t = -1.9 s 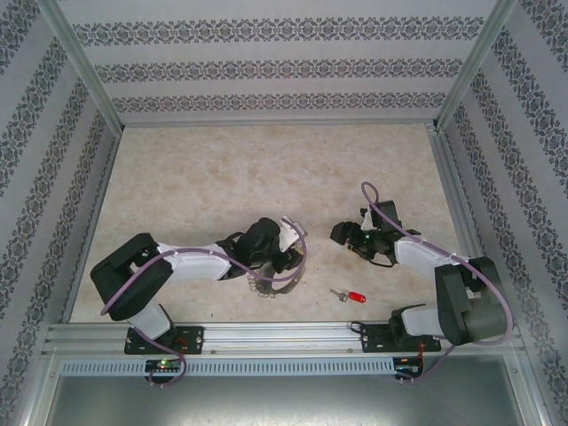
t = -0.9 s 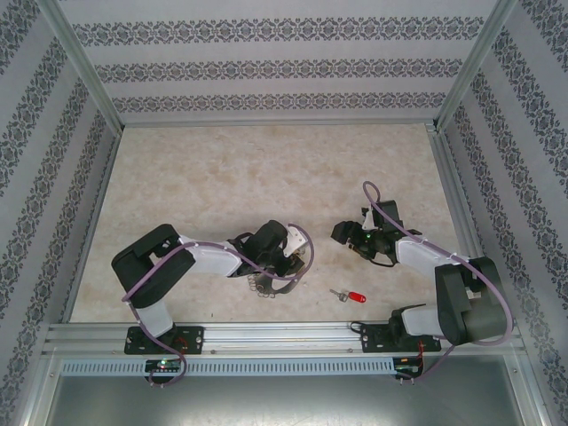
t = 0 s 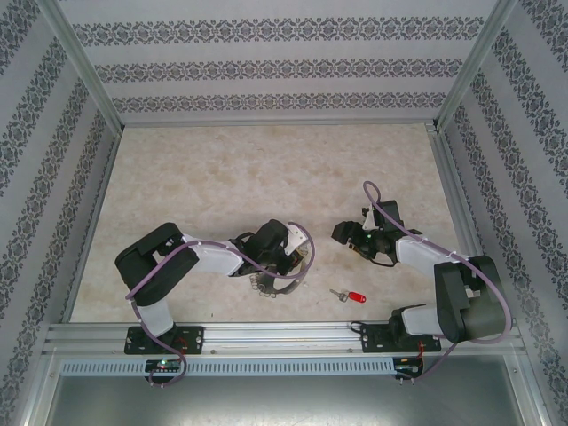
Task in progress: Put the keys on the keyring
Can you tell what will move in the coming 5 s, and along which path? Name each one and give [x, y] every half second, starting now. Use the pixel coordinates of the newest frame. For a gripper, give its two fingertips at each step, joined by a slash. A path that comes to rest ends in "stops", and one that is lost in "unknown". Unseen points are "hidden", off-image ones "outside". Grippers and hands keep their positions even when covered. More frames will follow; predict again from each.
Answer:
key with red tag: [350, 296] [350, 296] [350, 296] [350, 296] [350, 296] [345, 293] [347, 284] stops
robot's right gripper: [334, 235]/[349, 246] [334, 236]/[349, 246] [335, 241]/[351, 251] [340, 267]/[355, 274] [343, 287]/[356, 292] [339, 288]/[351, 294] [339, 266]/[350, 272] [339, 276]/[349, 280] [338, 277]/[348, 279] [343, 278]/[345, 278] [344, 273]/[344, 273]

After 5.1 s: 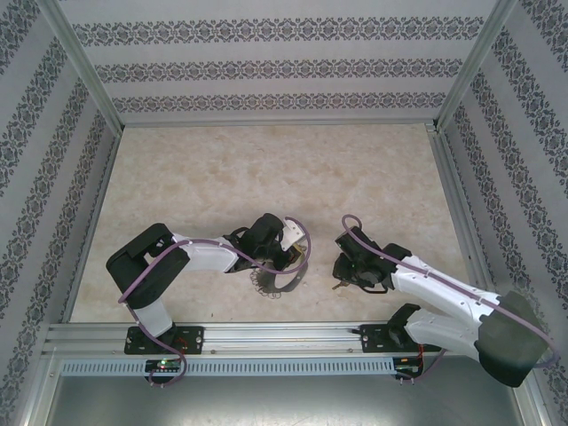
key with red tag: [347, 281] [346, 281] [345, 280] [343, 269] [341, 259] [332, 254] [329, 257] [326, 260] [324, 259] [321, 258] [319, 259]
robot's right gripper: [339, 272]/[349, 275] [339, 276]/[352, 281] [342, 275]/[351, 278] [346, 274]/[347, 274] [345, 259]/[346, 259] [328, 247]/[328, 247] [323, 248]/[324, 248] [320, 254]/[320, 254] [314, 256]/[314, 256] [308, 253]/[309, 253] [305, 253]/[305, 253]

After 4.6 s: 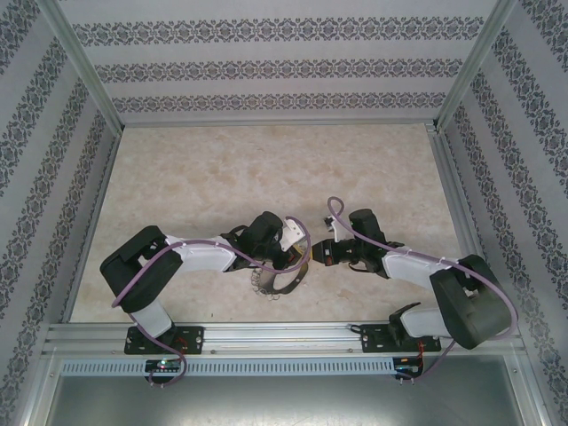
robot's right gripper: [308, 253]/[308, 253] [305, 254]/[305, 253] [308, 251]/[308, 251] [313, 251]/[313, 251] [324, 248]/[324, 248] stops

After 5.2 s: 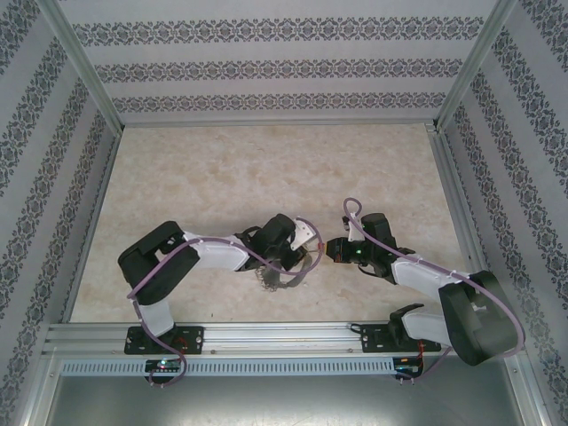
key with red tag: [322, 249] [324, 254] [325, 259] [334, 256] [341, 254] [341, 255] [331, 259] [322, 262] [317, 263] [329, 254] [339, 249]
robot's left gripper: [304, 249]/[304, 250] [301, 254]/[302, 254] [301, 255]/[301, 255] [300, 254]/[303, 260] [304, 260]/[307, 266] [308, 267]/[310, 273] [297, 239]/[311, 255] [279, 215]/[304, 232] [273, 210]/[299, 225] [283, 226]/[303, 244] [302, 254]/[310, 266]
robot's right gripper: [325, 248]/[325, 248] [319, 249]/[320, 249] [317, 253]/[318, 253] [340, 242]/[341, 242] [336, 247]/[337, 247] [336, 248]/[336, 248] [319, 266]/[319, 266] [318, 276]/[318, 276] [317, 263]/[318, 263] [323, 249]/[323, 249] [337, 241]/[337, 241]

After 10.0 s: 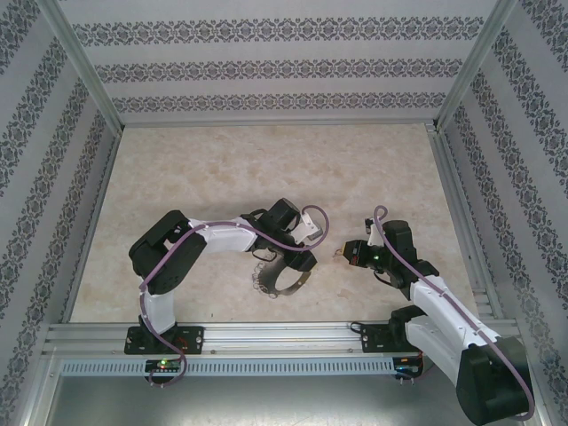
key with red tag: [345, 255] [345, 255] [345, 255] [343, 256] [342, 257] [334, 260] [330, 261] [335, 256] [338, 253] [333, 251] [329, 248]
robot's left gripper: [307, 255]/[315, 265] [307, 256]/[313, 264] [309, 253]/[311, 256] [311, 253]/[311, 253] [306, 256]/[306, 257] [309, 252]/[309, 252] [309, 252]/[309, 252] [309, 249]/[309, 250] [307, 242]/[307, 243] stops
robot's right gripper: [343, 248]/[343, 248] [343, 248]/[343, 248] [343, 248]/[343, 248] [343, 248]/[343, 248] [337, 251]/[338, 251] [328, 253]/[328, 253] [324, 255]/[324, 255] [321, 251]/[321, 251] [337, 243]/[338, 243] [328, 246]/[328, 246] [320, 245]/[320, 245]

